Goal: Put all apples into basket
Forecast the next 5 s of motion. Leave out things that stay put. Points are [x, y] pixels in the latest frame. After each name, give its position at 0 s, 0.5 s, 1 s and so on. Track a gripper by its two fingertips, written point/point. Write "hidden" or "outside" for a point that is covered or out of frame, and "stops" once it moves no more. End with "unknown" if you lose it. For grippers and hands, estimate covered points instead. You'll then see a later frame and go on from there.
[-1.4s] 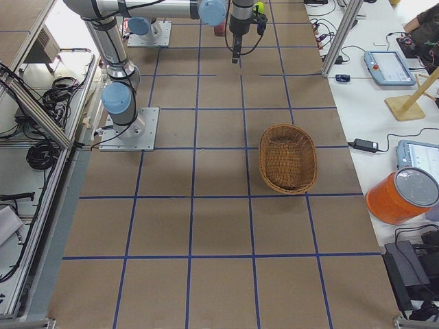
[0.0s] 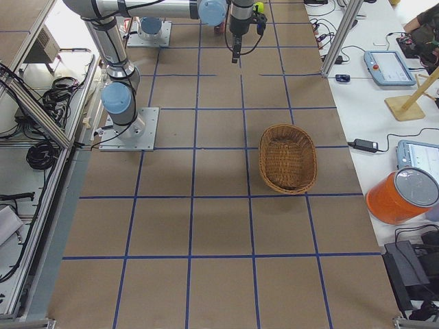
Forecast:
red apple: [219, 29] [221, 28] hidden hidden [245, 68] stops
robot's left gripper: [217, 22]/[216, 30] [221, 25]/[221, 31] [233, 33]/[234, 39] [242, 56]/[245, 62] [242, 62]/[244, 70] [250, 36]/[255, 43] [243, 12]/[246, 20] outside/[234, 4] [228, 0]/[225, 6] [222, 9]/[219, 14] [221, 11]/[219, 15]
robot's right gripper: [235, 48]/[234, 62] [235, 49]/[234, 63] [235, 49]/[234, 63] [235, 50]/[235, 64] [236, 51]/[235, 65] [240, 54]/[240, 68] [244, 49]/[245, 62] [242, 52]/[244, 64] [241, 59]/[243, 70] [243, 65]/[245, 76] [246, 68]/[247, 77]

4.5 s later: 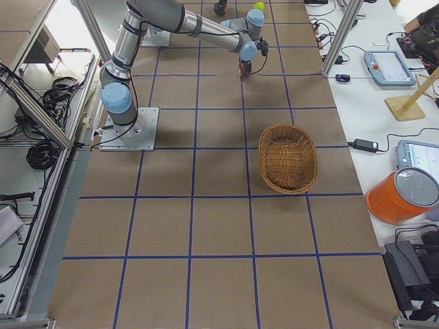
red apple: [245, 70] [246, 71] [258, 92] [272, 117] [286, 141] [289, 159] [290, 174] stops
dark purple apple: [219, 9] [219, 8] [227, 22] [236, 37] [245, 53] [243, 61] [239, 67] stops
robot's left gripper: [223, 8]/[219, 13] [221, 11]/[219, 15] [230, 7]/[230, 11] [242, 18]/[245, 22] [247, 52]/[250, 57] [238, 67]/[241, 74] [248, 50]/[253, 56] [258, 19]/[263, 25] outside/[259, 6] outside/[257, 6] [260, 6]/[257, 13]
robot's right gripper: [243, 64]/[245, 76] [246, 68]/[247, 77] [263, 67]/[263, 78] [280, 93]/[280, 105] [285, 136]/[287, 148] [291, 161]/[294, 174] [290, 165]/[293, 180] [284, 127]/[288, 143] [268, 66]/[271, 80] [250, 53]/[251, 66] [244, 57]/[244, 68]

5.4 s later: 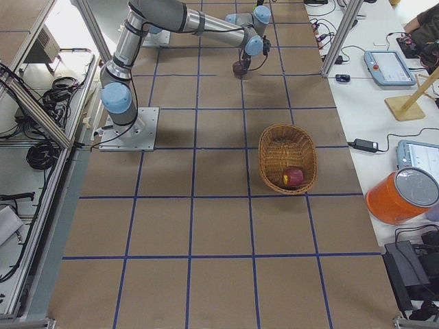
dark purple apple: [239, 67] [241, 67] [243, 67] [259, 94] [278, 129] [284, 155] [287, 162] [291, 157] [296, 152] stops
green apple: hidden hidden [255, 13] [250, 36] [245, 63] [247, 71] stops
robot's left gripper: [261, 8]/[258, 15] [262, 7]/[260, 14] [255, 15]/[256, 22] [251, 38]/[254, 45] [245, 65]/[247, 73] [239, 59]/[242, 68] [228, 24]/[232, 34] [224, 0]/[224, 10] outside outside outside
robot's right gripper: [244, 60]/[243, 72] [242, 64]/[241, 75] [247, 64]/[247, 73] [274, 85]/[271, 96] [283, 125]/[284, 136] [286, 152]/[288, 165] [289, 149]/[292, 165] [281, 103]/[283, 118] [260, 59]/[261, 72] [247, 52]/[249, 63] [244, 58]/[246, 69]

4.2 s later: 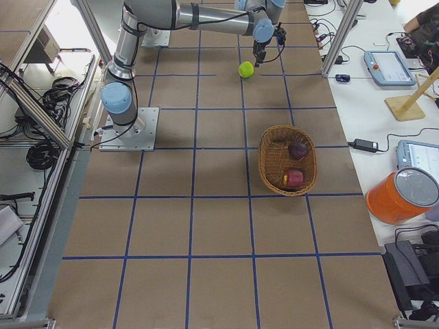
green apple: [246, 69] [246, 70] [246, 70] [246, 69] [248, 68] [248, 68] [248, 68] [264, 83] [283, 101] [289, 124] [289, 150]
robot's right gripper: [253, 53]/[255, 65] [244, 53]/[246, 65] [245, 60]/[247, 72] [245, 65]/[248, 76] [246, 61]/[249, 72] [245, 63]/[247, 74] [247, 64]/[249, 75] [261, 65]/[261, 76] [285, 88]/[284, 101] [288, 131]/[287, 146] [289, 149]/[288, 164]

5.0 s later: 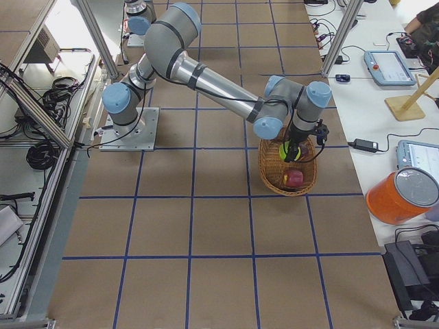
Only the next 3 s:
green apple: [289, 151] [288, 156] [287, 160] stops
robot's right gripper: [289, 149]/[287, 164] [287, 150]/[285, 166] [284, 134]/[282, 151] [273, 84]/[270, 101] [252, 47]/[248, 61] [241, 47]/[237, 60] [238, 47]/[235, 60]

